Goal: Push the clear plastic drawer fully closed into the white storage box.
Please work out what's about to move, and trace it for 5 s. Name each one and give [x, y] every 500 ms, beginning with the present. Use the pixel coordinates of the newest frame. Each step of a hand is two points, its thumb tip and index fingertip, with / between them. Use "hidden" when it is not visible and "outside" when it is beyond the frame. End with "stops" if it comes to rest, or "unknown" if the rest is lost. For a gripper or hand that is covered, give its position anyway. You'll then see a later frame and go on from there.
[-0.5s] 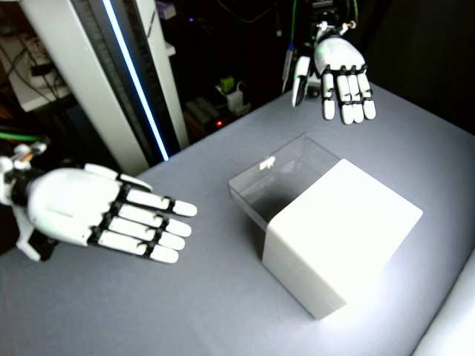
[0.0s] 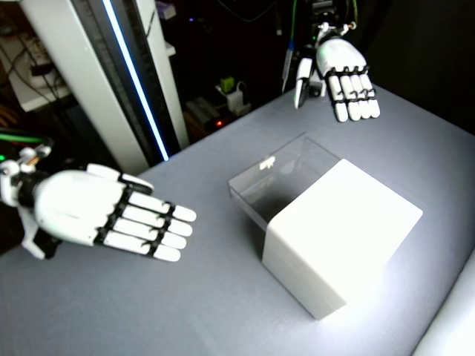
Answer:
left robot hand: [152, 189]/[194, 217] [173, 174]/[215, 192] [194, 159]/[236, 167] [210, 152]/[256, 154] [219, 150]/[267, 146] [220, 144]/[269, 137] [218, 141]/[269, 132] [217, 141]/[268, 134] [215, 144]/[267, 140] [213, 147]/[267, 145] [213, 146]/[268, 144]
right robot hand: [297, 107]/[343, 120] [313, 104]/[351, 113] [328, 101]/[360, 105] [337, 99]/[364, 102] [339, 99]/[365, 102] [339, 99]/[366, 102] [339, 99]/[366, 101] [340, 99]/[366, 100] stops

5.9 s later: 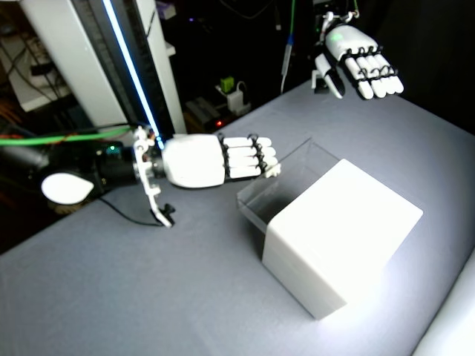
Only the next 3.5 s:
clear plastic drawer: [305, 203] [312, 210] [320, 216] [333, 228] [338, 232] stops
left robot hand: [214, 145]/[269, 142] [219, 151]/[275, 149] [224, 157]/[280, 157] [233, 166]/[291, 168] [237, 169]/[294, 173] [237, 161]/[292, 162] [222, 143]/[276, 138] [187, 147]/[253, 153]

